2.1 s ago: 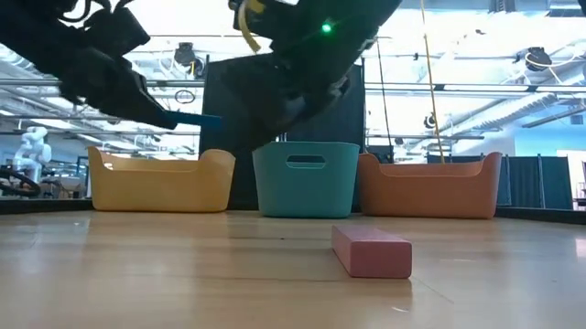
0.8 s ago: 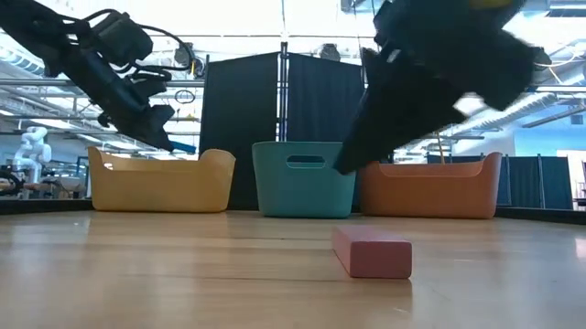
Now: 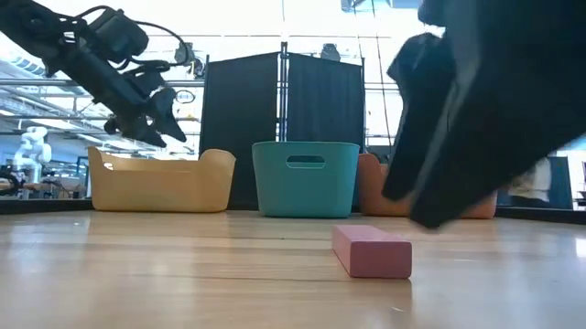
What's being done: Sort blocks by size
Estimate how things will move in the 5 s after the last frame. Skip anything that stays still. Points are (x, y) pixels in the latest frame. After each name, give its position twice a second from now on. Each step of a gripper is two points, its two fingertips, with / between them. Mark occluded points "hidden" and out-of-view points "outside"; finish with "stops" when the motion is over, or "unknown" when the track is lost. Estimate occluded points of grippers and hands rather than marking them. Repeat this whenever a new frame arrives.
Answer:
pink block: (371, 250) (251, 241) (231, 237) (231, 237) (231, 213) (231, 187) (226, 136) (213, 104) (202, 92) (198, 87) (194, 81)
robot's left gripper: (165, 145)/(182, 141) (174, 122)/(187, 112) (180, 111)/(188, 99) (185, 96)/(184, 81) (179, 79)/(167, 66) (171, 48)/(153, 30) (183, 61)/(175, 33) (183, 90)/(187, 50) (185, 111)/(193, 72) (197, 87)/(198, 72) (198, 81)/(198, 77)
robot's right gripper: (405, 207)/(386, 189) (290, 229)/(301, 201) (267, 228)/(274, 206) (265, 244)/(267, 230) (264, 238)/(265, 233) (259, 192)/(262, 187) (260, 138)/(265, 132) (230, 110)/(236, 104) (224, 104)/(230, 99) stops

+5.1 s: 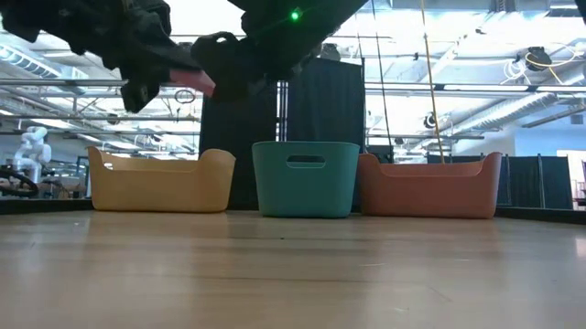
pink block: (193, 80) (182, 96) (175, 125) hidden hidden hidden hidden hidden hidden hidden hidden
robot's left gripper: (199, 77)/(199, 74) (187, 73)/(187, 71) (165, 117)/(167, 116) (168, 150)/(172, 149) (187, 106)/(192, 100) (152, 28)/(150, 19) (155, 30)/(153, 26) (173, 52)/(171, 49) (163, 32)/(160, 29) (155, 30)/(153, 28) (145, 59)/(145, 59)
robot's right gripper: (219, 100)/(233, 92) (244, 83)/(273, 74) (273, 86)/(298, 82) (303, 73)/(327, 72) (361, 3)/(381, 8) outside outside (449, 25)/(449, 25) (432, 39)/(432, 39) (439, 44)/(439, 44) (440, 62)/(440, 62)

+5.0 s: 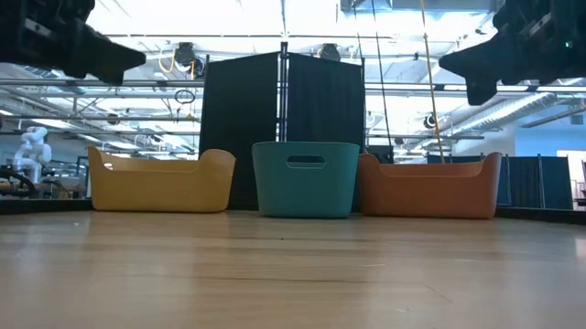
robot's left gripper: (145, 59)/(145, 59) (135, 77)/(135, 77) (137, 87)/(137, 87) (134, 88)/(134, 88) (133, 66)/(133, 66) (134, 76)/(134, 76) stops
robot's right gripper: (440, 62)/(440, 62) (441, 76)/(441, 76) (440, 78)/(440, 78) (453, 67)/(453, 67) (463, 63)/(463, 63) (462, 70)/(462, 70) stops

